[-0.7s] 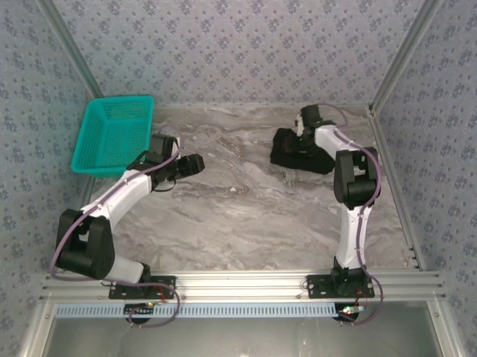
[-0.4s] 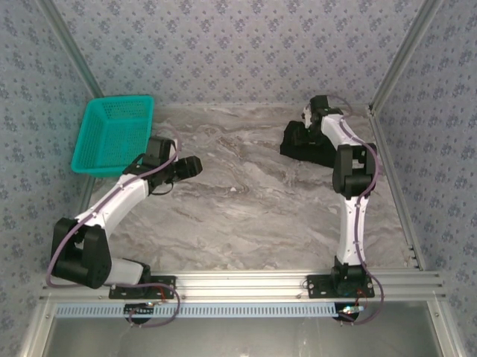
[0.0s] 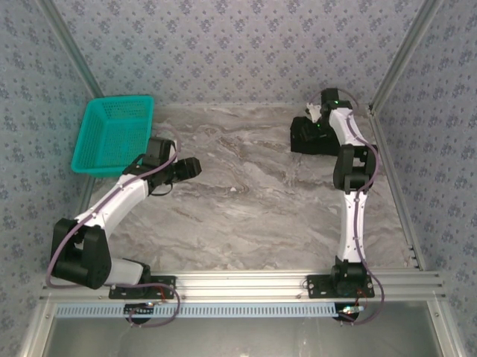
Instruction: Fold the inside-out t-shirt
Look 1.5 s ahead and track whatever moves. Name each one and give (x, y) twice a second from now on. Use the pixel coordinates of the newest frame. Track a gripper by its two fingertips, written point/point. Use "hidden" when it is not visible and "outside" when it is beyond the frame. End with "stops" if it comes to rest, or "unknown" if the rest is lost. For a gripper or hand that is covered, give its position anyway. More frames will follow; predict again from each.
robot's left gripper: (182, 173)/(197, 168) (158, 167)/(182, 160) (135, 179)/(161, 173) (134, 174)/(159, 172)
robot's right gripper: (306, 138)/(319, 135) (298, 139)/(322, 132) (319, 186)/(347, 187) (320, 174)/(346, 176)

